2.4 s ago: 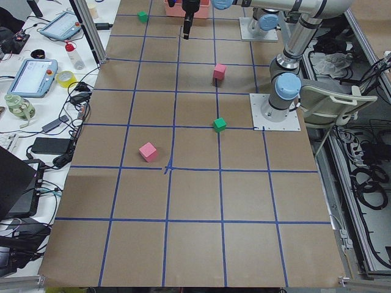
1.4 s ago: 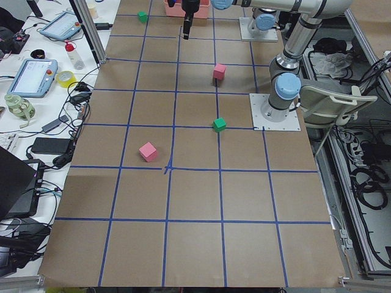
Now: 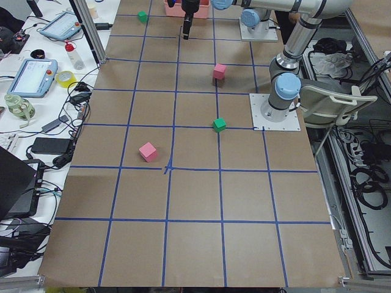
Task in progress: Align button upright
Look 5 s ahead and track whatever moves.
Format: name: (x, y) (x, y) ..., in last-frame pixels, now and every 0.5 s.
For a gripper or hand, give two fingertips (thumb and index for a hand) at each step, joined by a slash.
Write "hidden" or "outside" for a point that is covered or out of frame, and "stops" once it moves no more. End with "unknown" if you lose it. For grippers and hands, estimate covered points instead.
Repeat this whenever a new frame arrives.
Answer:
robot's right gripper: (188, 0)/outside (188, 4)/outside (188, 6)/outside (188, 8)/(189, 1) (187, 10)/(189, 3) (188, 9)/(189, 6) (187, 6)/(188, 3) outside outside (173, 16)/(174, 13) (180, 46)/(181, 43)

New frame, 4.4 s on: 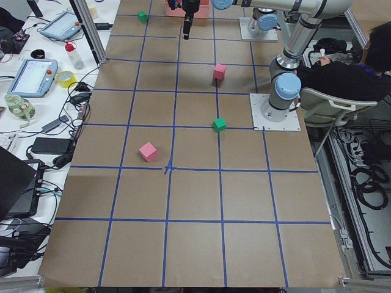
person's hand: (323, 56)/(318, 58) (324, 56)/(319, 58) (324, 57)/(320, 58) (322, 54)/(318, 54) (318, 47)/(314, 45) outside outside outside outside outside outside
robot's left gripper: (186, 40)/(189, 28) (186, 40)/(189, 28) (186, 40)/(189, 28) (186, 40)/(189, 28) (186, 40)/(189, 28) (186, 40)/(189, 28) (186, 40)/(188, 28) (186, 40)/(188, 29) (186, 40)/(188, 28) (183, 43)/(186, 31) (181, 50)/(184, 38)
robot's right gripper: (173, 13)/(174, 10) (179, 42)/(180, 39) (182, 63)/(183, 59) (184, 66)/(184, 62) (185, 66)/(185, 62) (185, 67)/(186, 62) (186, 67)/(186, 61) (183, 51)/(184, 42) (184, 18)/(187, 10) outside outside

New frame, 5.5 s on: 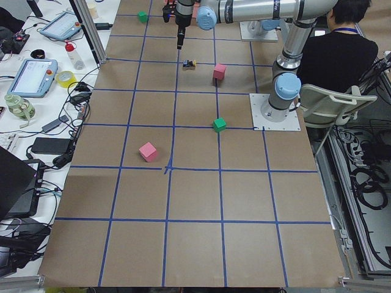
yellow-capped push button: (189, 63) (189, 63) (189, 63) (189, 63) (189, 63) (189, 63) (186, 62) (183, 61) (181, 58) (178, 55) hidden
robot's left gripper: (179, 50)/(180, 38) (181, 50)/(181, 39) (185, 55)/(183, 44) (191, 60)/(189, 49) (195, 64)/(194, 54) (193, 66)/(194, 57) (192, 68)/(192, 60) (189, 65)/(189, 61) (180, 62)/(180, 58) (182, 55)/(180, 51) (190, 49)/(186, 45)

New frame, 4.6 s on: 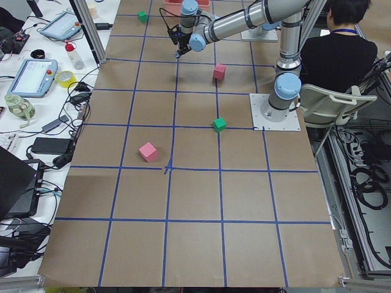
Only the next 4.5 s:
robot's left gripper: (184, 54)/(181, 50) (190, 49)/(186, 46) (187, 49)/(182, 47) (183, 51)/(179, 49) (183, 54)/(178, 52) (182, 54)/(174, 51) (174, 54)/(162, 46) (179, 53)/(170, 41) (183, 48)/(180, 36) (184, 42)/(183, 30)

